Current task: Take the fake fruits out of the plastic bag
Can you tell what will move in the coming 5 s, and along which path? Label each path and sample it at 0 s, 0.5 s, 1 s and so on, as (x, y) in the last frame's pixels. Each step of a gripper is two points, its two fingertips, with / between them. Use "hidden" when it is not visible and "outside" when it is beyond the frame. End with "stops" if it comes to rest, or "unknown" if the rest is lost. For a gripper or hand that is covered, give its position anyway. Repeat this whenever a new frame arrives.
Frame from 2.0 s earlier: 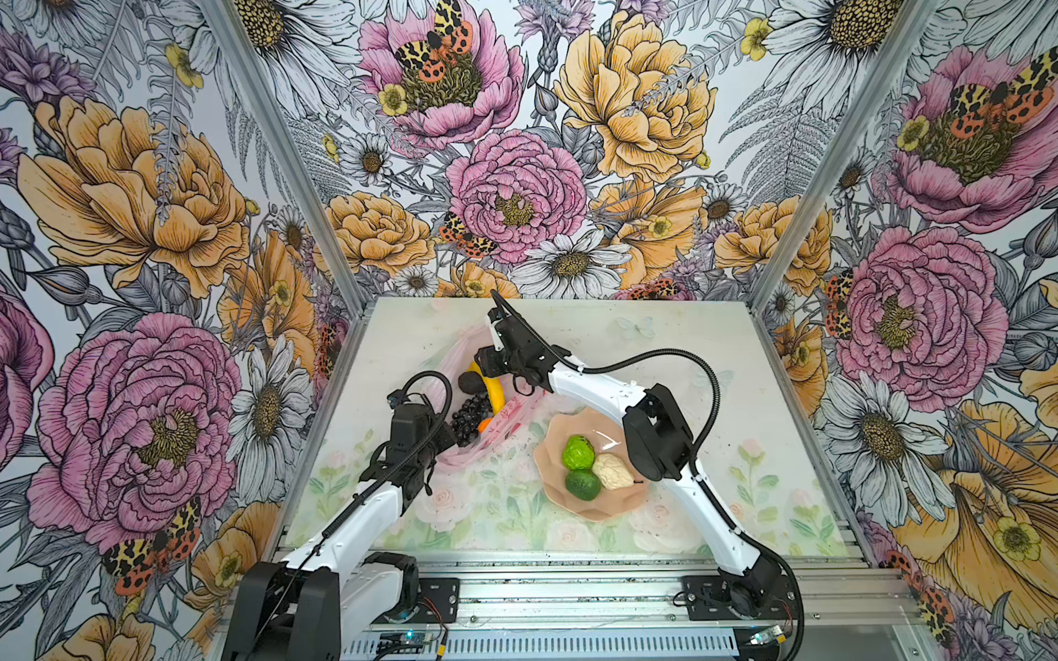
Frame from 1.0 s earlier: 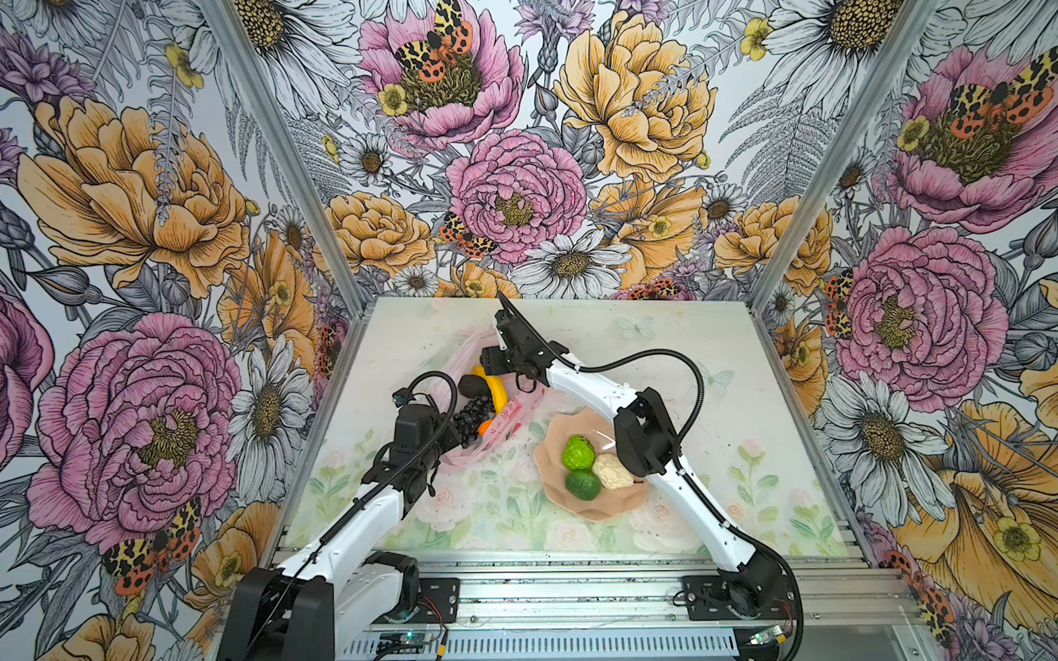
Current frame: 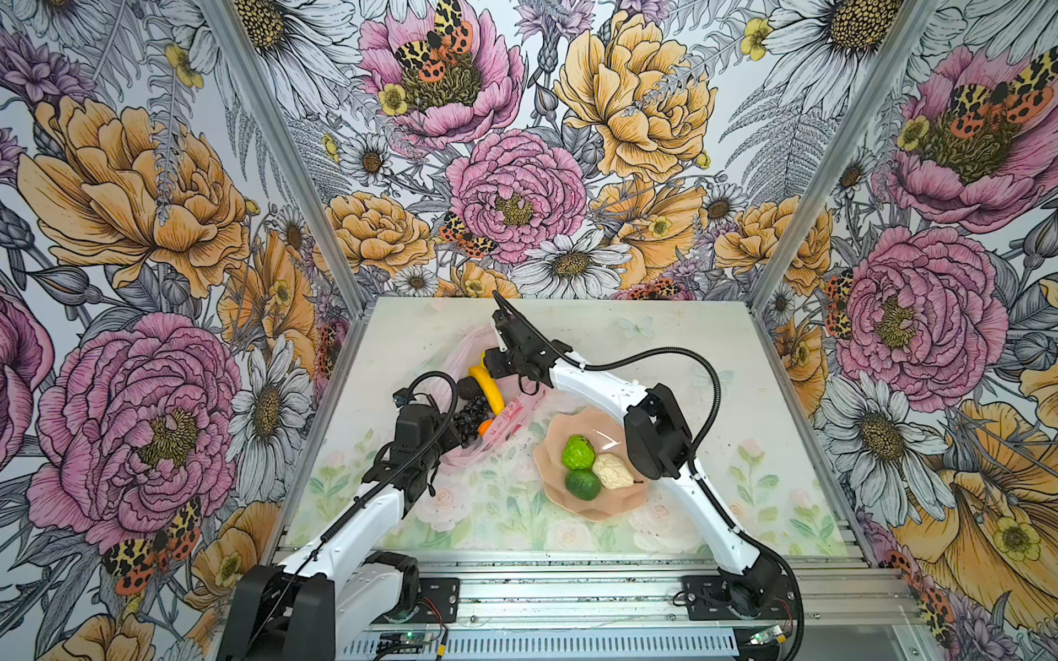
yellow lemon: (494, 359) (501, 367) (545, 384) (593, 406) (607, 431) (606, 435) stops
robot's right gripper: (485, 361)/(503, 357) (496, 370)/(515, 363) (542, 384)/(561, 377) (590, 410)/(611, 406) (602, 430)/(622, 427) (599, 436)/(620, 432) (593, 439)/(618, 434) (589, 429)/(618, 422) (516, 389)/(548, 380) (467, 379)/(504, 371) (455, 381)/(491, 373)

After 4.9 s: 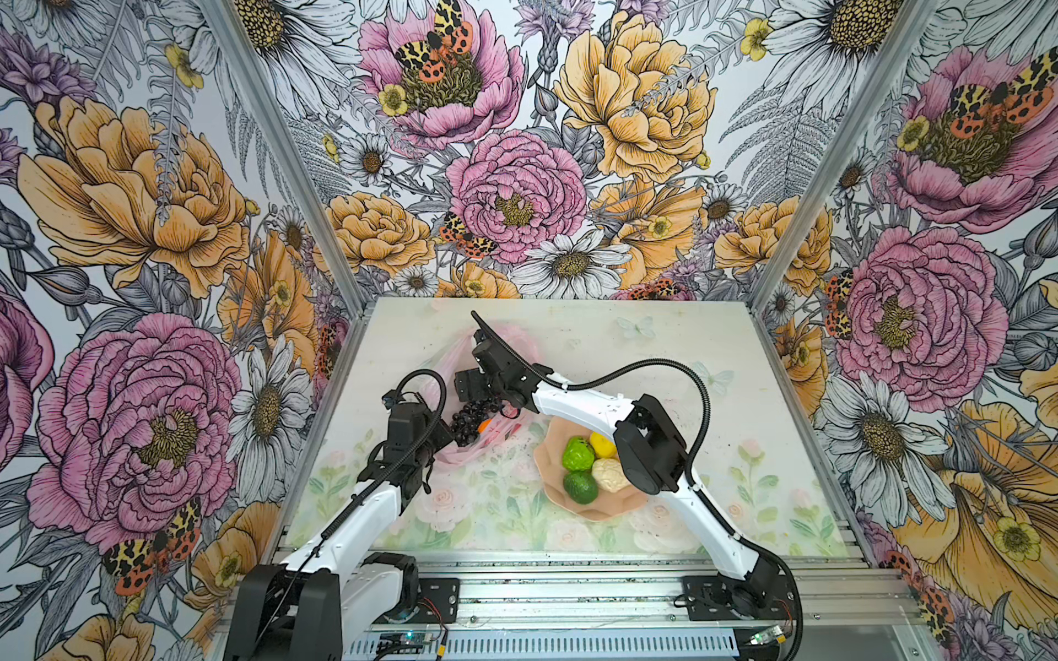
dark avocado: (469, 387) (469, 387) (468, 388) (472, 390) (495, 396) (517, 402) (548, 439) (556, 454) stops
robot's right gripper: (456, 381)/(492, 373) (453, 386)/(488, 377) (455, 390)/(486, 381) (455, 386)/(486, 377) (467, 386)/(500, 374) (505, 400)/(537, 381) (538, 448)/(559, 417) (545, 466)/(560, 429) (549, 479)/(557, 438) (549, 474)/(558, 434) (504, 432)/(527, 405)

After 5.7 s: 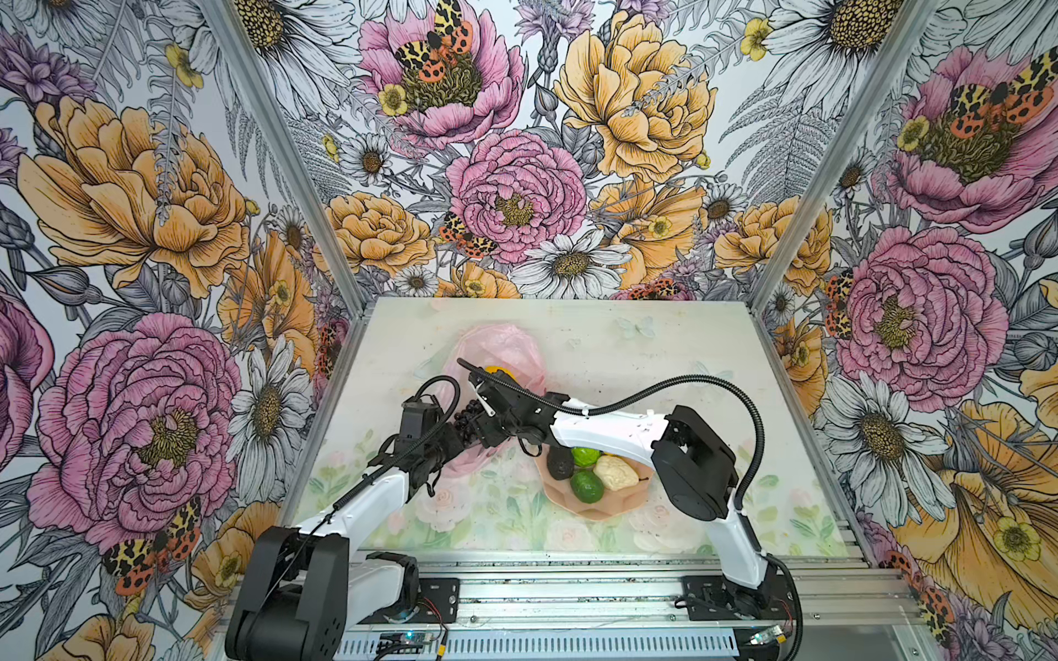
small orange: hidden hidden hidden hidden hidden (521, 399) (571, 417) (587, 451) (585, 459) stops
robot's right gripper: (474, 427)/(498, 410) (491, 442)/(514, 427) (481, 424)/(505, 410) (487, 426)/(504, 417) (491, 420)/(504, 414) (508, 388)/(521, 387) (570, 412)/(582, 415) (582, 446)/(593, 449) (579, 451)/(590, 455) stops

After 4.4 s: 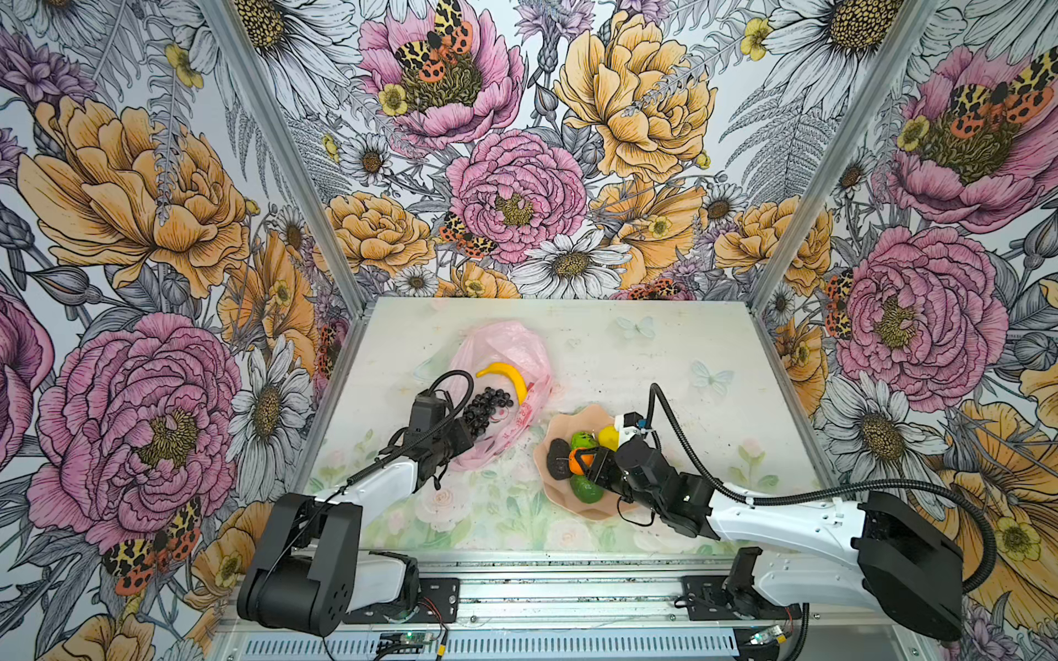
robot's right gripper: (577, 455)/(588, 460) (579, 456)/(590, 461) (582, 456)/(597, 463) (590, 460)/(603, 466) (594, 445)/(610, 450) (544, 385)/(561, 384) (516, 381)/(531, 379) (511, 381)/(525, 377) stops

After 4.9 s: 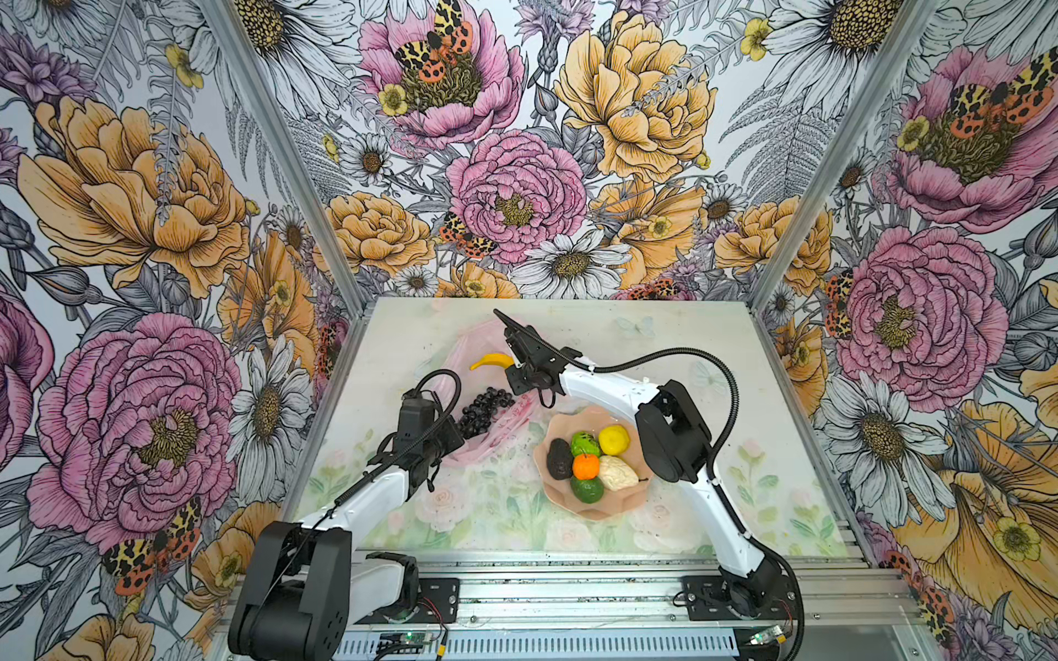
yellow banana: (503, 369) (493, 366) (498, 360) (507, 349) (567, 356) (600, 388) (600, 416) (596, 414) (590, 412) (590, 417) (589, 421)
robot's right gripper: (514, 377)/(523, 373) (501, 373)/(510, 369) (502, 372)/(511, 368) (506, 354)/(516, 351) (573, 356)/(583, 353) (607, 402)/(618, 399) (603, 426)/(611, 418) (605, 416)/(612, 408) (595, 418)/(600, 408) stops

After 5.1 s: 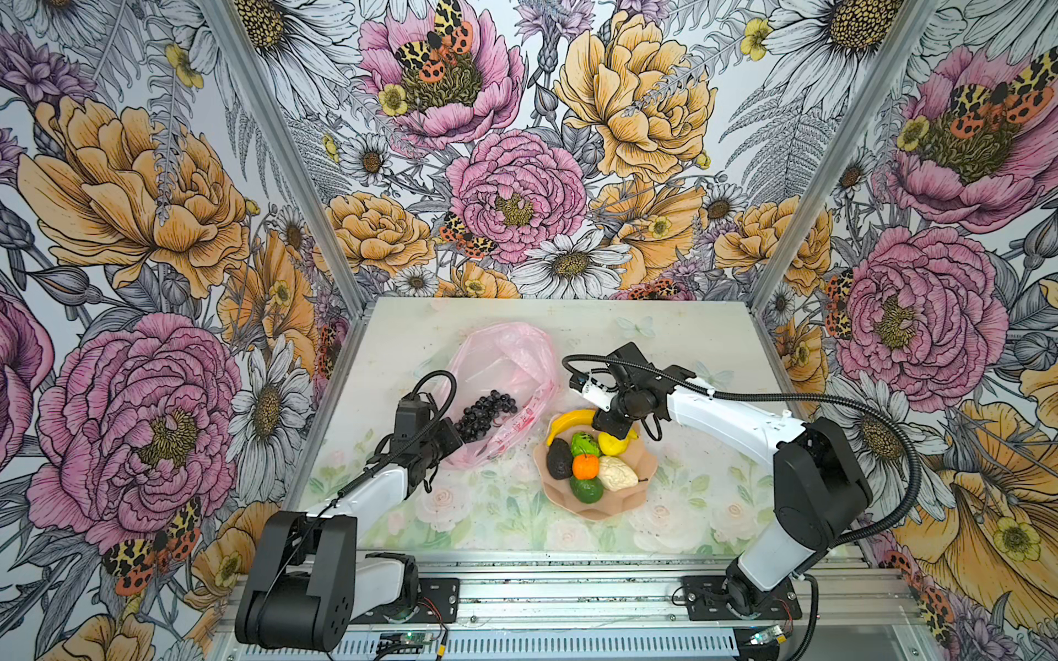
robot's left gripper: (454, 433)/(455, 433) (454, 433)/(455, 433) (454, 433)/(455, 433) (457, 434)/(458, 434) (459, 448)/(460, 448) (458, 451)/(459, 450) (458, 453)/(459, 453) (463, 450)/(463, 450) (465, 452)/(466, 451) (457, 449)/(457, 448) (452, 445)/(453, 445)
robot's right gripper: (594, 427)/(601, 415) (594, 425)/(603, 409) (597, 418)/(607, 404) (546, 397)/(563, 381) (479, 415)/(501, 407) (468, 421)/(497, 415) (461, 423)/(494, 422) (453, 427)/(486, 425) (457, 425)/(479, 423) (459, 419)/(470, 417) (464, 403)/(474, 401)

